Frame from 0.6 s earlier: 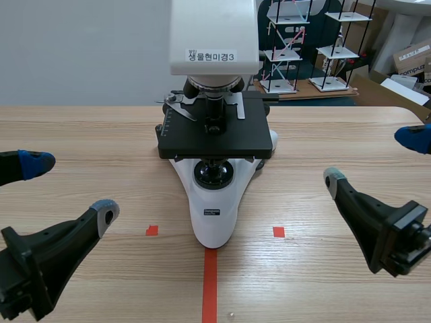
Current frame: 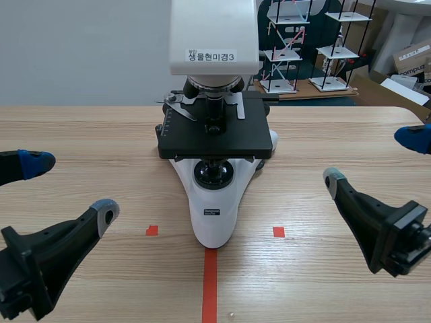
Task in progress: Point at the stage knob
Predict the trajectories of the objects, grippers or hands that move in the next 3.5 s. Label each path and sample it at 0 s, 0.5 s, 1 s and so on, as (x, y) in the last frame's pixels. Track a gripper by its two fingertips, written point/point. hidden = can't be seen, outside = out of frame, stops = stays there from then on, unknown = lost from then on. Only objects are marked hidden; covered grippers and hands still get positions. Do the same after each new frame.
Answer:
robot's right gripper: (342, 174)/(409, 137) (345, 178)/(406, 142) (346, 169)/(348, 168) (300, 140)/(300, 140) (293, 142)/(294, 141) stops

